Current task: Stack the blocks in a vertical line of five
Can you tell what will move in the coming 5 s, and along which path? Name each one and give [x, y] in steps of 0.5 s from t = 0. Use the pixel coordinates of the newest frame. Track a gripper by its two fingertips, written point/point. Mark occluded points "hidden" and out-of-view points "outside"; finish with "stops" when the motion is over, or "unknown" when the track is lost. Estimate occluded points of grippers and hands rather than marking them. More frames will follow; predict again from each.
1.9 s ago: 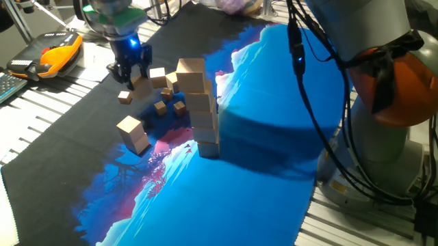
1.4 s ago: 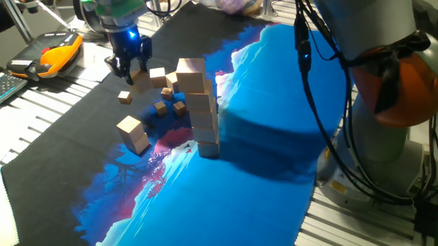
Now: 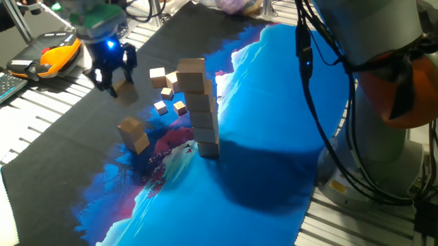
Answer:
wooden cube block: [125, 92] [126, 106] [125, 111] [125, 115] stops
gripper: [115, 93]/[130, 83] [115, 106]/[130, 96] [115, 114]/[128, 104] [116, 119]/[129, 108] [117, 120]/[130, 109] [117, 120]/[130, 109] [117, 120]/[130, 108] [114, 121]/[132, 106] [109, 113]/[129, 97] [108, 93]/[128, 78] [115, 78]/[134, 64]

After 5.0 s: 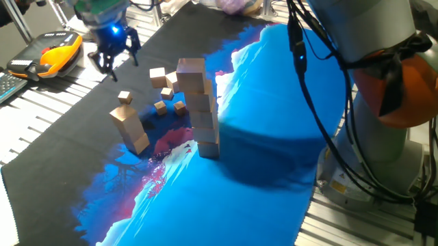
gripper: [115, 78]/[134, 64] [124, 65]/[143, 53] [127, 64]/[141, 56] [133, 66]/[151, 54] [151, 68]/[167, 56] [155, 68]/[172, 57] [155, 68]/[172, 56] [160, 70]/[177, 59] [163, 74]/[179, 64] [164, 78]/[180, 68] [165, 82]/[181, 72]

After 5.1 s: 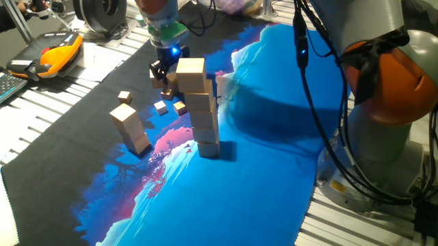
wooden cube block: [175, 82] [176, 80] [175, 78] [168, 70] [161, 63] [159, 63] [152, 60] [142, 60] [139, 71] stops
gripper: [166, 82]/[181, 72] [169, 82]/[181, 74] [166, 77]/[177, 71] [155, 73]/[168, 67] [154, 63]/[166, 56] [154, 63]/[165, 56] [147, 60]/[159, 53] [134, 59]/[148, 51] [130, 71]/[145, 63] [131, 71]/[144, 63] [126, 71]/[140, 63]

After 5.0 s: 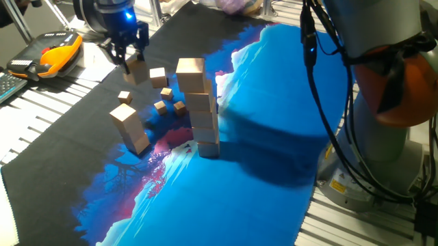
wooden cube block: [136, 70] [127, 82] [119, 93] [119, 99] [120, 103] stops
gripper: [126, 71]/[140, 63] [115, 81]/[130, 72] [107, 94]/[124, 85] [109, 103]/[125, 93] [110, 105]/[125, 95] [110, 106]/[125, 95] [110, 106]/[125, 95] [110, 106]/[125, 95] [106, 107]/[128, 92] [105, 98]/[128, 84] [108, 80]/[125, 69]

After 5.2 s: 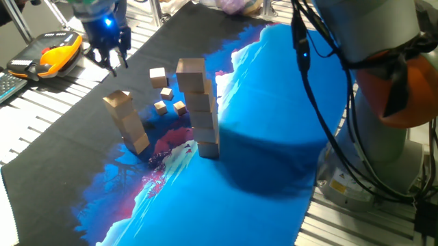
gripper: [112, 74]/[124, 65] [127, 59]/[129, 58] [134, 53]/[134, 53] [134, 53]/[134, 53] [140, 56]/[142, 54] [147, 61]/[153, 57] [150, 59]/[151, 58] [150, 59]/[150, 59] [151, 59]/[156, 57] [150, 62]/[165, 58] [147, 66]/[167, 63]

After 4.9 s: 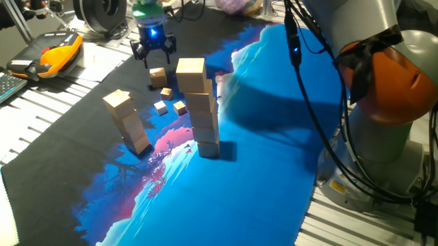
wooden cube block: [158, 78] [158, 78] [158, 78] [158, 78] [157, 74] [156, 70] [154, 65] [152, 60] [151, 54] [142, 49] [129, 51]
gripper: [147, 66]/[167, 62] [147, 69]/[167, 68] [146, 73]/[166, 72] [147, 74]/[167, 73] [151, 75]/[165, 73] [147, 70]/[161, 67] [145, 66]/[159, 62] [142, 52]/[157, 48] [142, 51]/[156, 46] [134, 47]/[148, 42] [121, 47]/[137, 41]

